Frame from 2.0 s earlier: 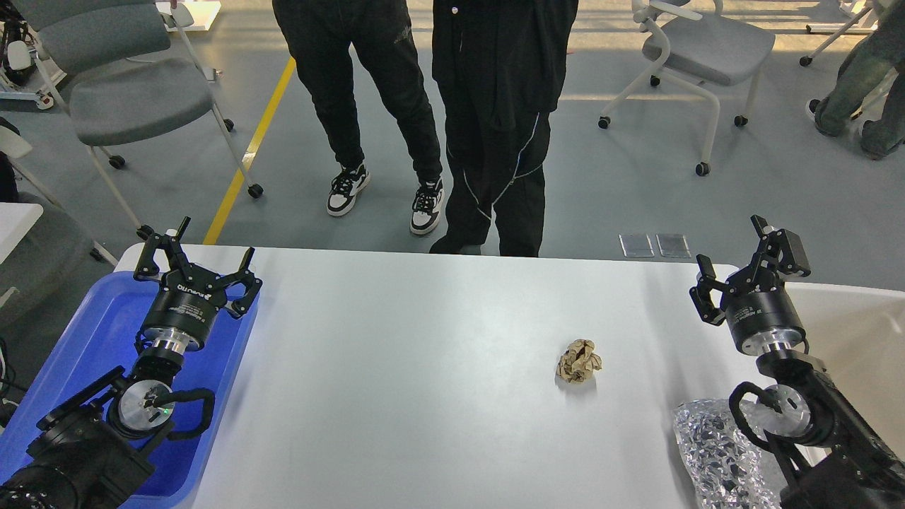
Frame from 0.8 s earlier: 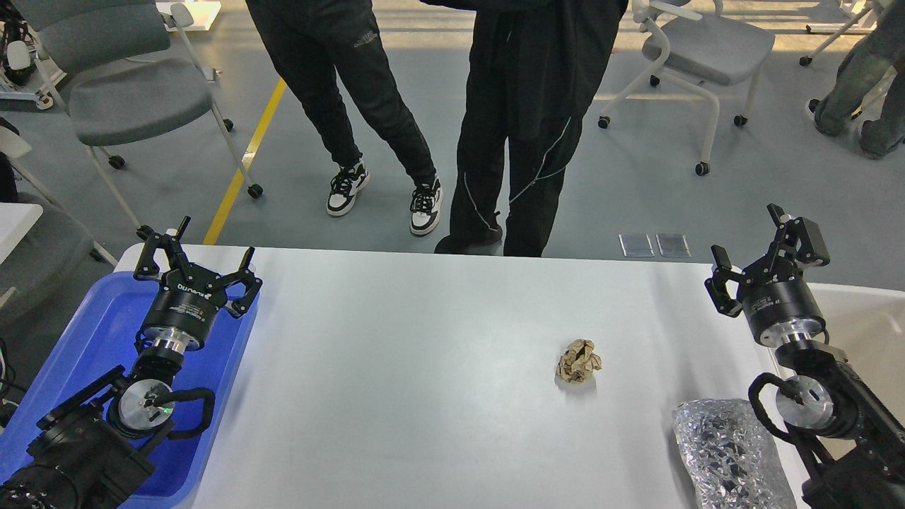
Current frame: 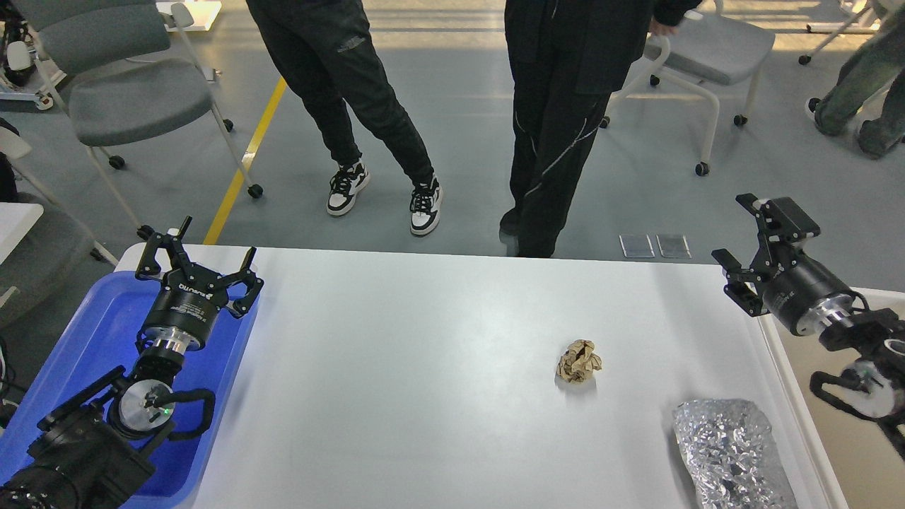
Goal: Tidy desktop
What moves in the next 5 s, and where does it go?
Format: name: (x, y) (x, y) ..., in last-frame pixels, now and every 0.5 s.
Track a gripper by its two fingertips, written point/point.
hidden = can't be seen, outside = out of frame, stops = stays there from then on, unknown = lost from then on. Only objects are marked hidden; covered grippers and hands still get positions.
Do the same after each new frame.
crumpled aluminum foil tray: (733, 464) (733, 464) (733, 464) (733, 464) (733, 464) (733, 464) (744, 469) (767, 451) (792, 410) (797, 350) (827, 324)
robot's right gripper: (750, 189)/(727, 239) (709, 274)/(741, 297) (741, 393)/(792, 394) (758, 455)/(811, 448) (758, 454)/(806, 452) (747, 448)/(766, 447) (764, 445)/(764, 445) (773, 432)/(773, 432) (790, 367)/(790, 367) (797, 304)/(797, 304) (838, 287)/(838, 287)

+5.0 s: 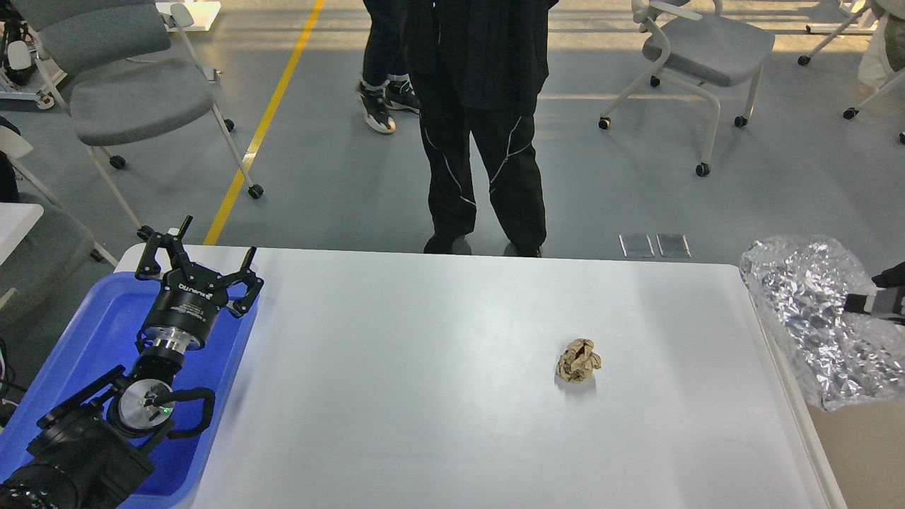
crumpled aluminum foil tray: (829, 322) (867, 333) (891, 383) (886, 408) (888, 409) (881, 409) hidden hidden hidden hidden hidden
robot's right gripper: (843, 287)/(843, 287) outside outside outside outside outside outside outside outside (867, 239)/(807, 276) (807, 235)/(748, 267)

